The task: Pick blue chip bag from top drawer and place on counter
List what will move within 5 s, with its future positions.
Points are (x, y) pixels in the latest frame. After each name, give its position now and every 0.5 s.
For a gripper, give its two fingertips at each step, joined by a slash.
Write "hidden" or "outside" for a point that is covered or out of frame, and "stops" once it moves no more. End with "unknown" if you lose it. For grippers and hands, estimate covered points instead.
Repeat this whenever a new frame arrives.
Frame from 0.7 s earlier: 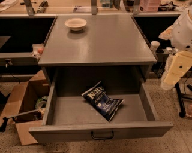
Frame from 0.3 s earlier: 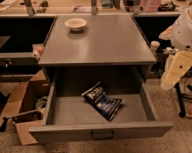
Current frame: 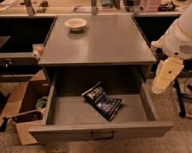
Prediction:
blue chip bag: (102, 102) (102, 102) (102, 102) (102, 102) (102, 102) (102, 102) (102, 102) (101, 100) (104, 94) (111, 85) (122, 79)
robot gripper: (156, 91)/(152, 44) (136, 110)/(140, 70) (123, 119)/(133, 83) (117, 121)/(129, 88) (115, 120)/(127, 88) (109, 116)/(121, 90) (104, 115)/(116, 93) (103, 111)/(111, 97) (107, 102)/(111, 94) (115, 92)/(118, 88) (128, 85)/(132, 81)

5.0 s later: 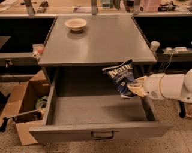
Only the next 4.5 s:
blue chip bag: (122, 79) (123, 64) (123, 49) (122, 37) (121, 33) (121, 31) (122, 28) (123, 25) stops
robot gripper: (128, 85)/(132, 81) (127, 71)/(132, 67) (127, 56)/(132, 52) (125, 43)/(131, 40) (123, 39)/(129, 36) (123, 37)/(129, 34) (123, 33)/(127, 31) (122, 30)/(126, 29) stops

